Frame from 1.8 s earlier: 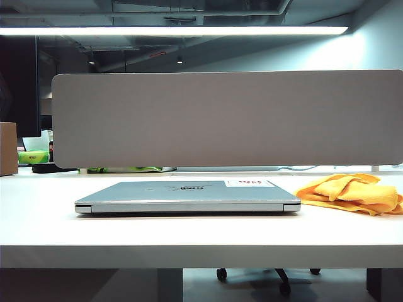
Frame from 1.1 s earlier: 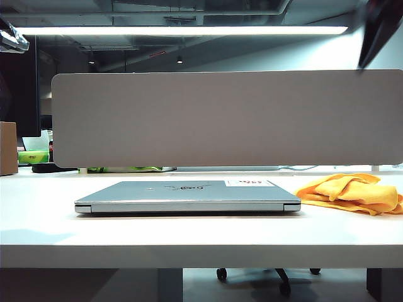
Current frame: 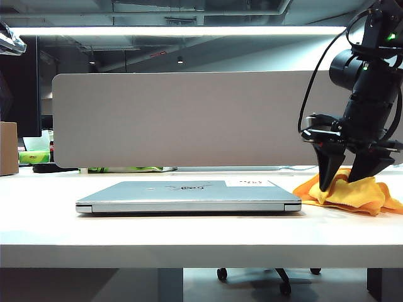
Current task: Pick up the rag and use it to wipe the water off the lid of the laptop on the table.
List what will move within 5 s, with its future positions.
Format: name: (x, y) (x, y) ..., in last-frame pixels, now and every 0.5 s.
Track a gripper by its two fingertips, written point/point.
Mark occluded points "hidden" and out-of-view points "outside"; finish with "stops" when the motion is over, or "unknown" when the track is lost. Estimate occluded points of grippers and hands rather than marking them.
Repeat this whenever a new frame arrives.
yellow rag: (349, 194) (348, 195) (317, 143) (247, 112) (218, 155) (194, 175) (164, 179) (139, 163) (131, 169) (159, 177) (198, 179)
robot's right gripper: (323, 191)/(349, 193) (330, 203)/(346, 204) (314, 139)/(315, 140) (237, 87)/(239, 87) (212, 150)/(213, 150) (200, 178)/(201, 178) (153, 183)/(154, 183) (132, 155)/(133, 155) (122, 168)/(124, 168) (132, 189)/(134, 189) (201, 188)/(203, 188)

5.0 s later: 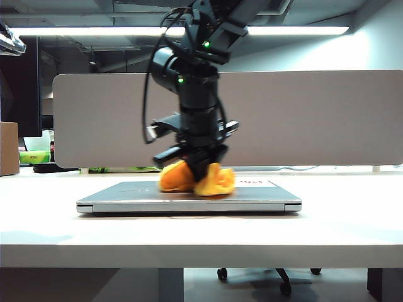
yellow rag: (197, 179) (242, 164) (227, 168) (196, 172) (170, 172) (156, 176) (143, 181) (141, 181) (175, 176) (186, 177) (237, 166)
robot's right gripper: (198, 189)/(199, 188) (238, 146)/(239, 145) (231, 156)/(232, 155) (193, 180)/(194, 179) (161, 171)/(163, 169) (147, 182)/(148, 181) (136, 186)/(137, 185) (121, 187)/(122, 186) (196, 179)/(197, 178) (178, 182)/(179, 181) (244, 182)/(245, 180)

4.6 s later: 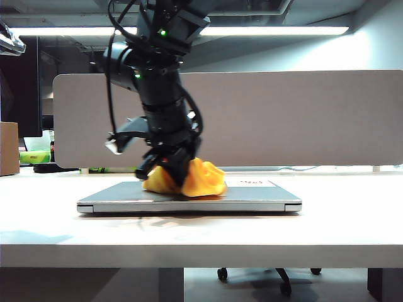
yellow rag: (184, 178) (255, 161) (307, 150) (307, 163) (336, 178) (322, 150) (311, 155) (313, 180) (316, 185) stops
robot's left gripper: (16, 44)/(16, 44) (16, 44)/(16, 44) (16, 44)/(16, 44) (16, 44)/(16, 44) (16, 44)/(16, 44) (16, 44)/(16, 44) (16, 44)/(16, 44) (16, 44)/(16, 44) (4, 52)/(4, 52) outside outside
robot's right gripper: (184, 187)/(185, 186) (259, 172)/(260, 170) (310, 145)/(311, 144) (284, 157)/(285, 156) (334, 185)/(335, 184) (340, 140)/(341, 139) (312, 124)/(327, 121) (337, 71)/(338, 71) outside outside outside

